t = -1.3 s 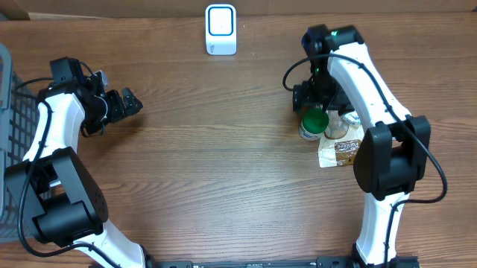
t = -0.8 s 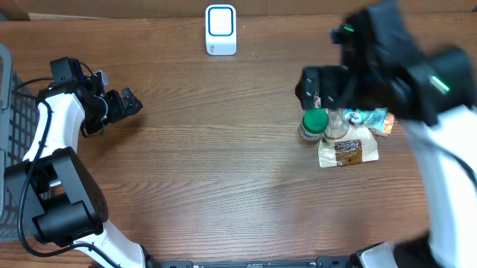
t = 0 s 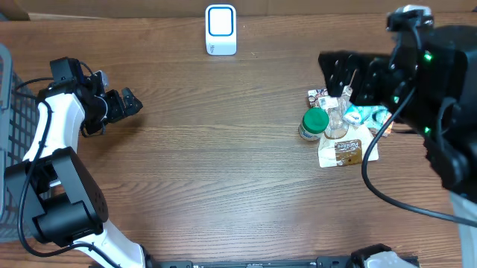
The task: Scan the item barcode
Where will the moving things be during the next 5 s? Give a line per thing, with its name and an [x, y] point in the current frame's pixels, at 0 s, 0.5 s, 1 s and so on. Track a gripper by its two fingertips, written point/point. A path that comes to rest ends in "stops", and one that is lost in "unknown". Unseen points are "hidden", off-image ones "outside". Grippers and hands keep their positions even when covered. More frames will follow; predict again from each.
robot's left gripper: [109, 121]/[138, 107] [109, 121]/[138, 107] [109, 121]/[138, 106] [109, 121]/[138, 106] [109, 121]/[138, 106] [114, 114]/[144, 101] [139, 99]/[178, 100] [132, 120]/[176, 133] [140, 148]/[180, 161] stops
robot's right gripper: [325, 59]/[373, 59] [334, 120]/[376, 107] [332, 147]/[371, 135] [325, 156]/[362, 146] stops

